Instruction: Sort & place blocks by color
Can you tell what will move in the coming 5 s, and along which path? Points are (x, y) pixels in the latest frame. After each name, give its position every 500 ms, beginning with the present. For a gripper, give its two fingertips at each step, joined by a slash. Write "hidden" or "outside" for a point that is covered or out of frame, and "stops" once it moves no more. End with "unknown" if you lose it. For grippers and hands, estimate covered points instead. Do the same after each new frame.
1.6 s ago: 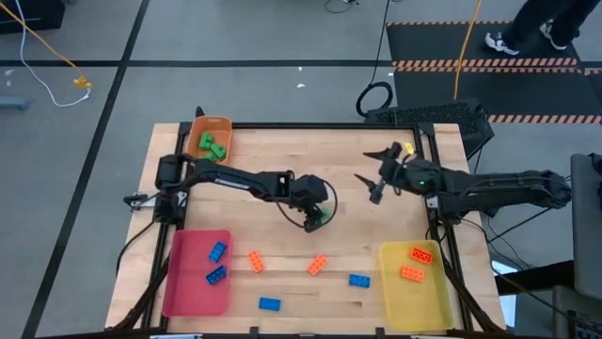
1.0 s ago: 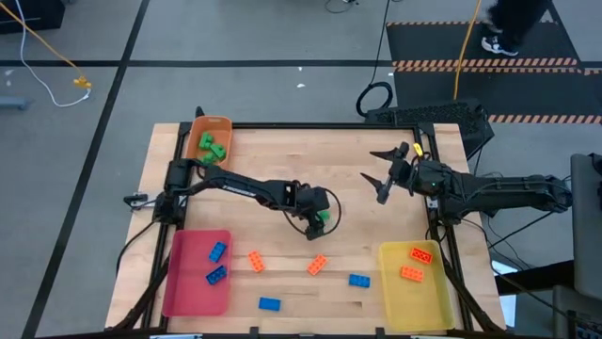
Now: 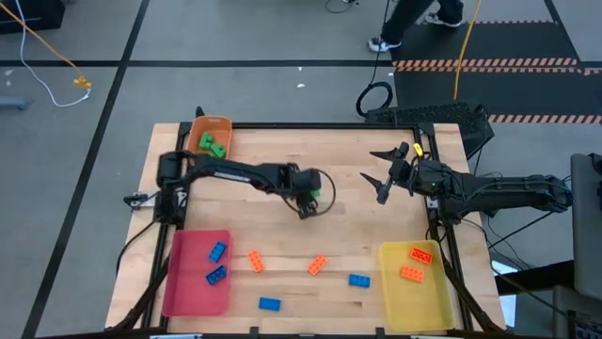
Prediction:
green block: (312, 194) (275, 177) (238, 161) (216, 150) (219, 149) hidden (220, 149) stops
robot's left gripper: (308, 191)/(311, 197) (256, 141)/(261, 146) (215, 134)/(221, 138) (203, 140)/(218, 149) (219, 130)/(237, 140) (257, 153)/(269, 165) (271, 207)/(278, 224) (276, 245)/(275, 264) (261, 251)/(252, 268) (262, 247)/(251, 262) (264, 250)/(252, 263)
robot's right gripper: (361, 172)/(370, 153) (361, 172)/(370, 153) (361, 172)/(370, 153) (361, 172)/(370, 153) (361, 172)/(370, 153) (361, 172)/(370, 153) (361, 172)/(370, 153) (359, 180)/(366, 160) (358, 187)/(364, 166) (359, 191)/(363, 171) (359, 191)/(363, 171)

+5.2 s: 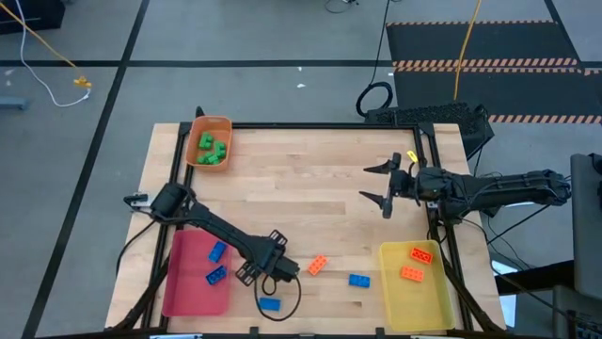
orange block: hidden hidden hidden hidden (346, 173) (346, 174) (349, 172) (359, 184) (379, 215) (400, 246) (410, 256)
robot's left gripper: (269, 250)/(257, 264) (270, 249)/(265, 256) (303, 226)/(301, 235) (339, 185)/(339, 194) (343, 166)/(345, 175) (343, 169)/(344, 178) (343, 169)/(344, 179) (338, 160)/(341, 183) (333, 165)/(336, 184) (336, 191)/(337, 208) (332, 205)/(333, 222)
robot's right gripper: (359, 191)/(364, 170) (360, 191)/(365, 170) (361, 198)/(363, 177) (358, 194)/(362, 173) (348, 183)/(355, 166) (340, 176)/(348, 161) (338, 171)/(344, 161) (350, 177)/(352, 173) (371, 220)/(370, 215) (397, 252)/(396, 248) (406, 262)/(404, 256)

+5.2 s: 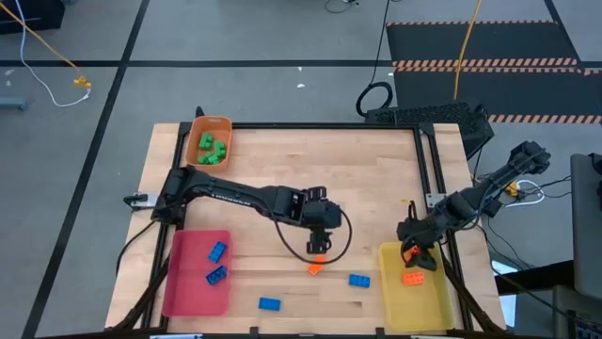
orange block: (409, 255) (401, 266) (401, 266) (401, 266) hidden (401, 266) (401, 266) hidden hidden (401, 266) (401, 266)
blue block: (359, 281) (359, 281) (359, 281) (359, 281) (359, 281) hidden hidden hidden hidden (336, 246) (329, 248)
robot's left gripper: (331, 214)/(331, 231) (324, 238)/(325, 256) (320, 251)/(321, 269) (333, 251)/(333, 269) (327, 245)/(329, 263) (310, 238)/(313, 255) (308, 240)/(311, 257) (308, 244)/(310, 262) (308, 244)/(311, 262) (310, 245)/(312, 262) (319, 241)/(318, 260)
robot's right gripper: (406, 266)/(403, 253) (413, 274)/(408, 258) (407, 284)/(393, 267) (379, 263)/(369, 241) (367, 266)/(362, 243) (359, 269)/(356, 247) (359, 292)/(356, 271) (356, 292)/(356, 271) (353, 278)/(353, 264) (346, 264)/(346, 255) (321, 250)/(321, 240)

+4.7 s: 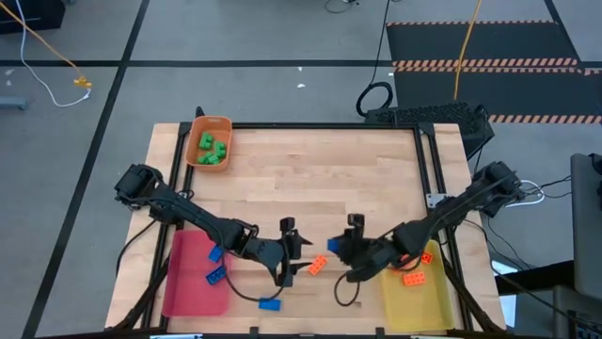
blue block: (336, 246) (324, 249) (318, 251) (317, 250) (317, 246) (312, 241) (280, 241) (240, 249) hidden hidden hidden
robot's left gripper: (312, 245)/(312, 263) (319, 238)/(319, 257) (323, 238)/(323, 257) (328, 237)/(328, 257) (328, 239)/(329, 250) (321, 237)/(323, 247) (296, 230)/(298, 240) (243, 253)/(246, 262) (192, 260)/(198, 268) (182, 260)/(197, 275) (194, 266)/(208, 283)
robot's right gripper: (334, 250)/(334, 241) (317, 252)/(317, 242) (313, 254)/(313, 244) (311, 254)/(311, 243) (313, 254)/(313, 240) (318, 253)/(323, 226) (331, 243)/(339, 218) (344, 228)/(354, 204) (348, 226)/(358, 201) stops

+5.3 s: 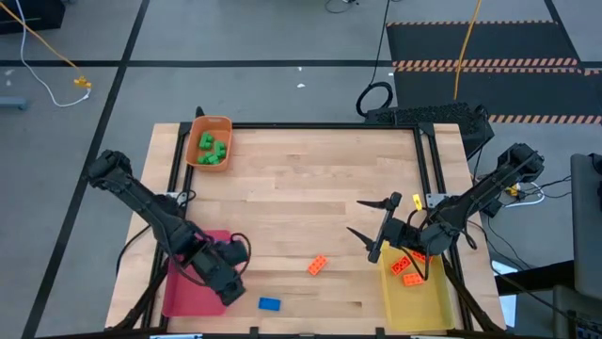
robot's left gripper: (237, 276)/(243, 291) (278, 289)/(278, 302) (280, 300)/(279, 311) (297, 293)/(295, 304) (292, 294)/(291, 305) (279, 293)/(278, 304) (266, 302)/(265, 309) (267, 294)/(264, 314) (270, 291)/(268, 315) (270, 290)/(270, 300) (257, 262)/(258, 271)

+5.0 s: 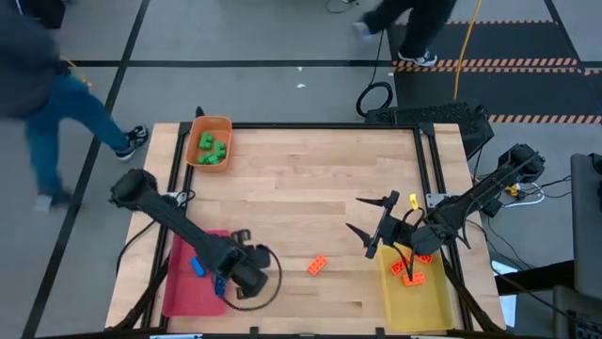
robot's left gripper: (256, 260)/(257, 270) (207, 249)/(210, 258) (200, 268)/(208, 290) (209, 260)/(218, 280) (273, 237)/(276, 253) (300, 219)/(301, 231) (293, 212)/(292, 224) (292, 217)/(291, 231) stops
robot's right gripper: (347, 222)/(357, 198) (347, 222)/(357, 198) (347, 222)/(357, 199) (346, 222)/(356, 199) (340, 235)/(343, 211) (329, 263)/(327, 239) (317, 272)/(312, 250) (317, 270)/(312, 248) (318, 268)/(314, 247) (319, 269)/(316, 252) (321, 266)/(319, 258)

